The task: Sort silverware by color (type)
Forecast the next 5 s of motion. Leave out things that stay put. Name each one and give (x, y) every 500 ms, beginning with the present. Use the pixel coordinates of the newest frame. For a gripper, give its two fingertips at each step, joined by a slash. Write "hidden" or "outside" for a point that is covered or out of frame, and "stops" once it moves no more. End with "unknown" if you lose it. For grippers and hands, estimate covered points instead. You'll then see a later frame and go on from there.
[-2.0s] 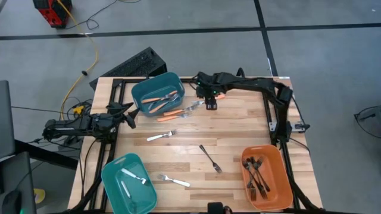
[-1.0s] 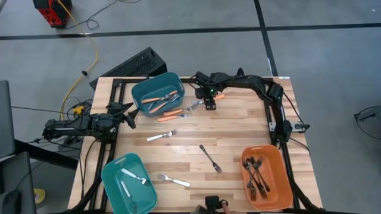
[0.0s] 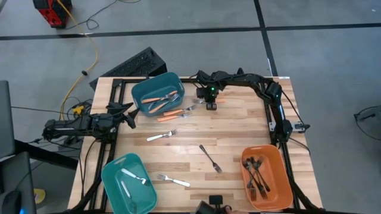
orange-handled fork: (209, 101) (212, 101) (208, 91) (196, 81) (176, 77) (163, 76) (157, 80) (155, 83) (157, 86) (161, 89) (164, 91)
right gripper: (208, 100)/(208, 102) (210, 99)/(210, 102) (207, 90)/(206, 92) (194, 79)/(193, 81) (175, 74)/(174, 77) (161, 74)/(161, 76) (156, 78)/(155, 80) (154, 80)/(153, 82) (156, 83)/(154, 86) (159, 86)/(158, 88) (161, 88)/(160, 91)

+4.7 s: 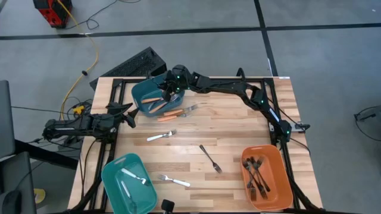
orange-handled fork: (163, 90) (165, 92) (166, 93) (167, 94) (167, 94) (167, 95) (167, 97) (166, 99) stops
right gripper: (160, 87)/(159, 89) (162, 89)/(160, 91) (163, 91)/(162, 93) (164, 91)/(163, 93) (164, 91)/(163, 94) (165, 92)/(163, 95) (164, 91)/(162, 95) (163, 89)/(160, 96) (176, 84)/(174, 91) (201, 77)/(198, 84) (218, 97)/(217, 106)

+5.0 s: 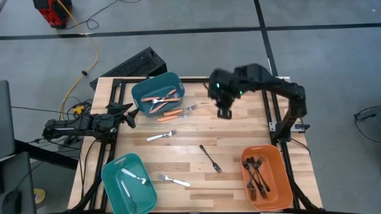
orange-handled fork: (180, 111) (180, 111) (180, 111) (180, 111) (180, 111) (180, 111) (179, 112) (178, 114) (179, 119) (181, 123) (181, 123)
orange-handled fork: (174, 117) (174, 117) (174, 117) (174, 117) (174, 117) (174, 117) (174, 118) (173, 119) (176, 125) (177, 129) (177, 129)
right gripper: (218, 97)/(217, 106) (196, 106)/(195, 114) (180, 110)/(179, 119) (175, 112)/(173, 120) (176, 112)/(174, 120) (177, 110)/(175, 118) (176, 111)/(174, 119) (175, 114)/(173, 121) (177, 116)/(175, 122) (179, 118)/(178, 123) (182, 118)/(182, 124)

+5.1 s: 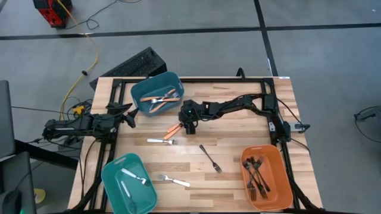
orange-handled fork: (181, 123) (180, 122) (180, 121) (180, 121) (179, 120) (175, 119) (172, 116) (166, 107) (163, 91) (163, 88) (161, 85)
right gripper: (183, 118)/(182, 124) (183, 118)/(184, 122) (184, 118)/(184, 122) (184, 119)/(184, 122) (183, 119)/(183, 121) (179, 117)/(179, 120) (175, 115)/(175, 117) (171, 107)/(170, 110) (168, 92)/(166, 95) (167, 89)/(166, 91) (165, 85)/(163, 88)

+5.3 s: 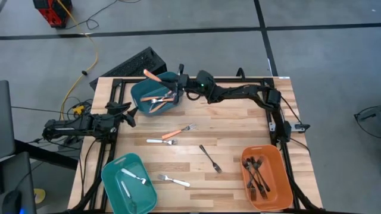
orange-handled fork: (158, 80) (153, 82) (153, 81) (152, 83) (152, 86) (154, 89) (155, 92) (156, 95) (160, 93) (160, 96) (160, 96)
right gripper: (161, 81)/(160, 83) (157, 82)/(156, 84) (156, 81)/(155, 83) (155, 83)/(154, 85) (155, 86)/(155, 88) (157, 89)/(156, 91) (158, 92)/(158, 94) (159, 94)/(158, 96) (162, 92)/(161, 95) (162, 95)/(161, 98) (163, 96)/(162, 98)

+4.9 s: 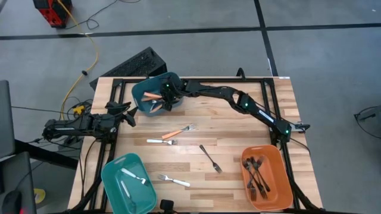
right gripper: (163, 96)/(162, 98) (163, 95)/(162, 99) (164, 91)/(162, 98) (175, 84)/(172, 91) (195, 89)/(194, 96) (207, 116)/(210, 122) (216, 139)/(222, 143) (212, 146)/(218, 147) (208, 153)/(214, 151) (204, 158)/(211, 154) (204, 158)/(207, 156)

